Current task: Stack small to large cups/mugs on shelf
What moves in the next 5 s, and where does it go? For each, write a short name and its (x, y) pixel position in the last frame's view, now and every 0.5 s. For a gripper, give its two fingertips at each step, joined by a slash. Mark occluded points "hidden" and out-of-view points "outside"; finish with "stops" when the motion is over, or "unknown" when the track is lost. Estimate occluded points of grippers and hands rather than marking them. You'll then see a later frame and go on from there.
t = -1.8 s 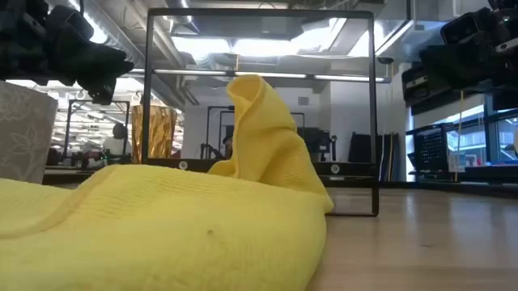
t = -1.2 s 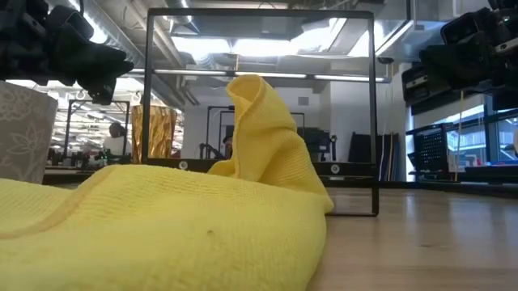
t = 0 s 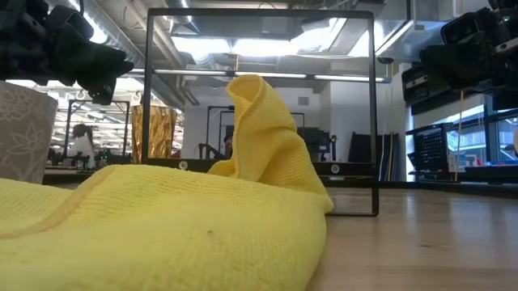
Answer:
robot's right gripper: (425, 53)/(419, 56) outside outside outside outside outside outside outside/(362, 0) outside outside outside

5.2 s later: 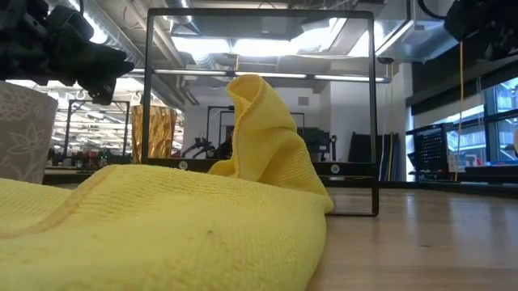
red and white patterned mug: hidden hidden hidden hidden hidden (465, 107) (351, 73) (318, 75) (286, 76) (282, 86) (277, 121)
robot's right gripper: outside outside outside outside outside (482, 109)/(483, 110) (350, 79)/(352, 81) (296, 86)/(298, 87) (286, 82)/(286, 84) (270, 86)/(268, 87) (268, 114)/(267, 114)

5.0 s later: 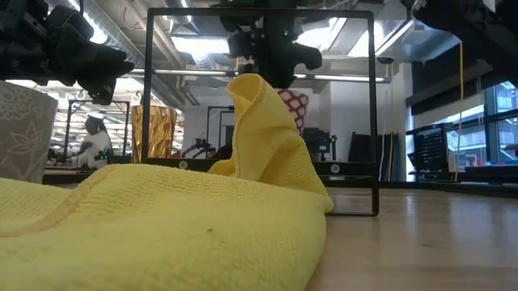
red and white patterned mug: (277, 121) (271, 123) (266, 125) stops
robot's left gripper: (132, 67)/(126, 59) (132, 67)/(126, 59) (132, 67)/(126, 59) (132, 67)/(126, 59) (132, 67)/(126, 59) (132, 67)/(126, 59) (133, 67)/(126, 59) (133, 67)/(126, 59) (133, 67)/(126, 59) (133, 68)/(126, 60) (135, 31)/(128, 22)
robot's right gripper: (268, 114)/(267, 114) (263, 119)/(260, 119) (257, 120)/(252, 120) (250, 90)/(242, 91) (239, 89)/(239, 89) (252, 102)/(252, 102) (239, 117)/(239, 117) (234, 111)/(235, 111) (174, 63)/(175, 65) outside outside

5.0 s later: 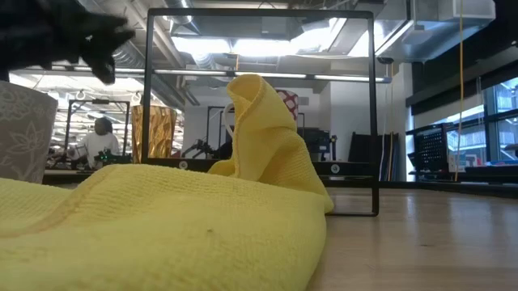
robot's left gripper: (135, 31)/(128, 22) outside outside outside outside outside outside outside outside (17, 17)/(8, 10) (6, 45)/outside
robot's right gripper: outside outside outside outside outside outside outside outside outside/(255, 4) stops

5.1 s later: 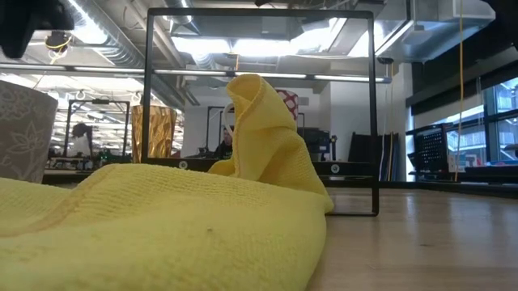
beige floral mug: (18, 135) (17, 133) (14, 134) (10, 137) (10, 137) (8, 137) (5, 137) (1, 137) (36, 97) (124, 43) (195, 49)
robot's left gripper: (10, 58)/outside outside outside (24, 44)/(14, 34) outside (4, 91)/outside outside outside (23, 102)/(22, 102) (147, 54)/(147, 54) (202, 59)/(201, 59)
robot's right gripper: outside/(256, 6) (253, 1)/(257, 7) (253, 1)/(257, 7) (253, 1)/(257, 7) (263, 13)/(268, 18) (267, 20)/(271, 24) (267, 21)/(271, 25) (267, 21)/(272, 25) (271, 25)/(275, 29) (282, 36)/(287, 40) (286, 39)/(290, 42)

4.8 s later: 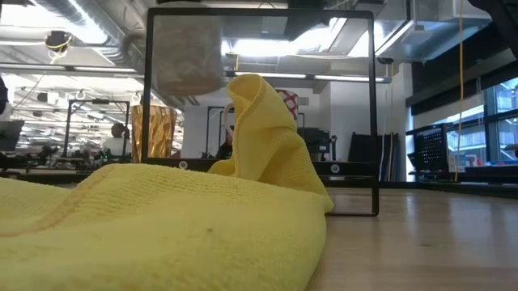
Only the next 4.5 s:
beige floral mug: (183, 49) (213, 50) (240, 54) (259, 64) (268, 80) (278, 86) (277, 94) (269, 104) (267, 110) (269, 113)
robot's left gripper: (192, 50)/(191, 50) (230, 63)/(230, 62) (249, 52)/(249, 52) (265, 65)/(265, 64) (263, 88)/(263, 87) (273, 90)/(274, 89) (279, 93)/(279, 93) (268, 103)/(268, 102) (266, 104)/(267, 102) (271, 96)/(272, 93)

